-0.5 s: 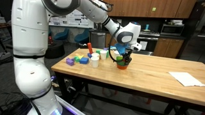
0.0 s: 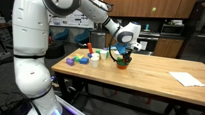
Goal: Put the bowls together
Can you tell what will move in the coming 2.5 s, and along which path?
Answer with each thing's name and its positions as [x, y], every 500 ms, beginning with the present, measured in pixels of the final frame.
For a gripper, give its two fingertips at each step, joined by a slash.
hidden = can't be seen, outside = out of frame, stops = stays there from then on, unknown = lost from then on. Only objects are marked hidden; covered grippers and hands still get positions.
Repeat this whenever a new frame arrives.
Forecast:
gripper: [125, 65]/[123, 61] [126, 64]/[123, 58] [126, 63]/[123, 57] [125, 57]/[120, 52] [114, 52]/[108, 49] [107, 50]/[101, 49]

